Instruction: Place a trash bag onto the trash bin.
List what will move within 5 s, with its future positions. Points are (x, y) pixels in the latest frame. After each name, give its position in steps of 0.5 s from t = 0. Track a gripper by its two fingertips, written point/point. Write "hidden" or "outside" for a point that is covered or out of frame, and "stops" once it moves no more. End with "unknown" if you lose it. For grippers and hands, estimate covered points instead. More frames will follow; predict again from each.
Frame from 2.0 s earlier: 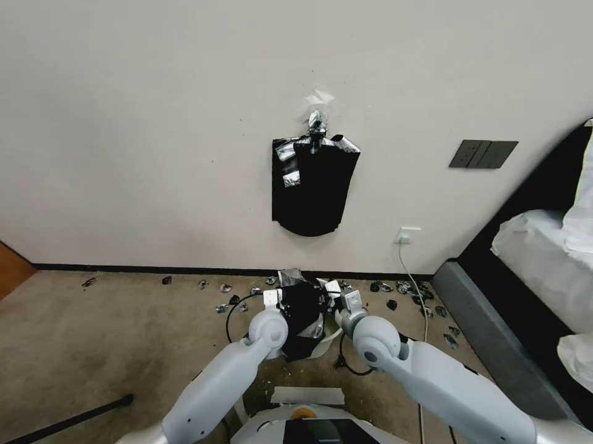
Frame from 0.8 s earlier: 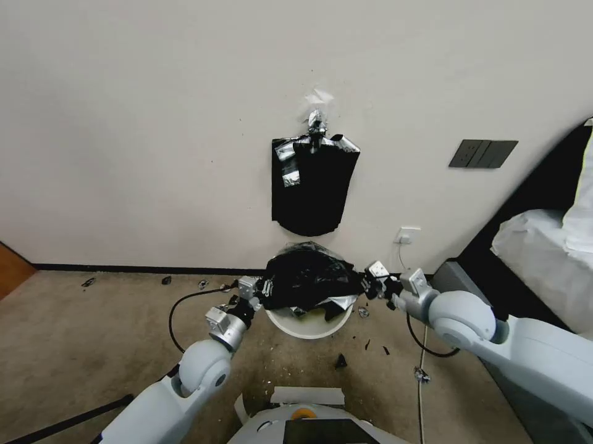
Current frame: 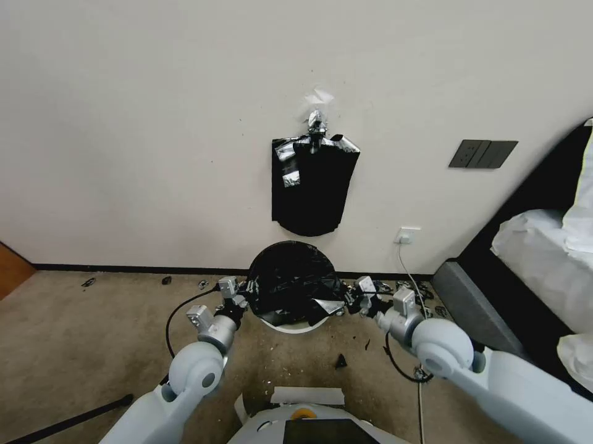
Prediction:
black trash bag: (295, 284) (283, 284) (275, 284) (281, 289) (287, 293) (285, 295) (292, 301) (287, 298) (274, 288) (289, 290) (301, 297)
white round trash bin: (294, 290) (282, 287) (274, 287) (279, 292) (285, 296) (285, 294) (291, 299) (285, 295) (274, 287) (289, 291) (301, 298)
robot's left gripper: (259, 270)/(260, 270) (250, 277)/(250, 277) (240, 279)/(241, 279) (249, 282)/(249, 282) (254, 286)/(254, 286) (252, 284)/(252, 284) (259, 298)/(259, 298) (252, 294)/(253, 294) (237, 282)/(238, 282) (255, 283)/(255, 283) (268, 287)/(269, 287)
robot's right gripper: (332, 286)/(332, 286) (342, 284)/(328, 291) (335, 280)/(310, 306) (318, 295)/(304, 320) (312, 309)/(309, 314) (301, 335)/(301, 335) (315, 341)/(315, 341) (320, 335)/(317, 348) (328, 318)/(312, 348) (314, 297)/(305, 303) (288, 295)/(287, 295)

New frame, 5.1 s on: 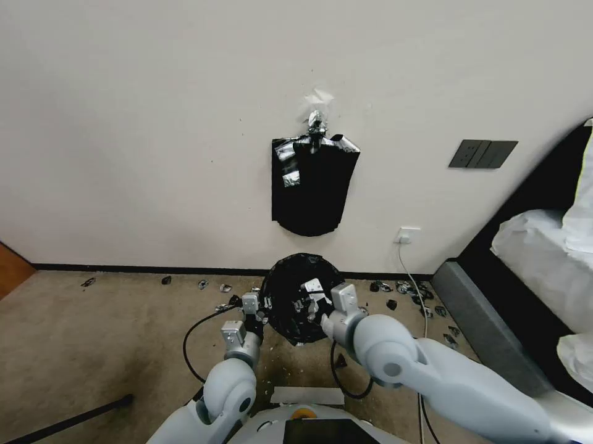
black trash bag: (303, 299) (309, 303) (314, 306) (317, 309) (320, 311) (321, 312) (325, 316) (328, 317) (325, 318) (321, 319) (319, 325)
white round trash bin: (303, 300) (309, 303) (314, 306) (317, 309) (320, 311) (321, 312) (324, 315) (327, 316) (324, 317) (320, 318) (318, 321)
robot's left gripper: (268, 287)/(269, 287) (275, 291)/(275, 291) (278, 293)/(279, 293) (282, 296)/(282, 296) (283, 298)/(283, 298) (283, 299)/(284, 299) (286, 300)/(286, 300) (287, 302)/(288, 302) (288, 303)/(289, 303) (282, 308)/(282, 308) (284, 319)/(285, 319)
robot's right gripper: (289, 297)/(289, 297) (298, 300)/(298, 300) (306, 301)/(306, 301) (307, 303)/(307, 303) (310, 303)/(310, 303) (311, 304)/(311, 304) (312, 305)/(312, 305) (313, 306)/(313, 306) (315, 307)/(314, 307) (316, 306)/(311, 309) (322, 307)/(301, 320)

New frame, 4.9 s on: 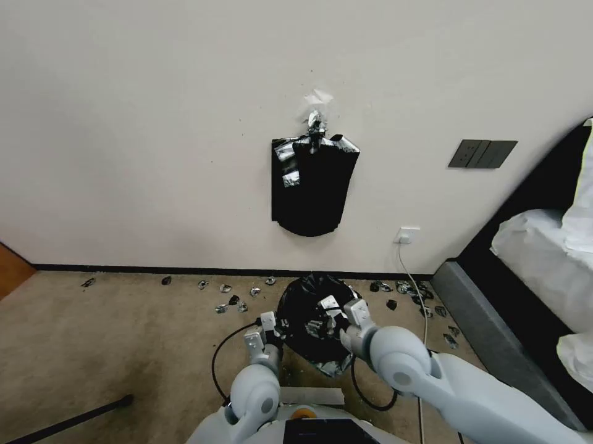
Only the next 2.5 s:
robot's left gripper: (285, 316)/(285, 316) (283, 323)/(283, 323) (272, 321)/(286, 316) (236, 287)/(268, 291) (194, 308)/(231, 307) (194, 308)/(231, 307)
robot's right gripper: (318, 308)/(301, 319) (334, 312)/(307, 329) (338, 311)/(311, 326) (362, 286)/(334, 294) (394, 296)/(360, 299) (394, 297)/(361, 299)

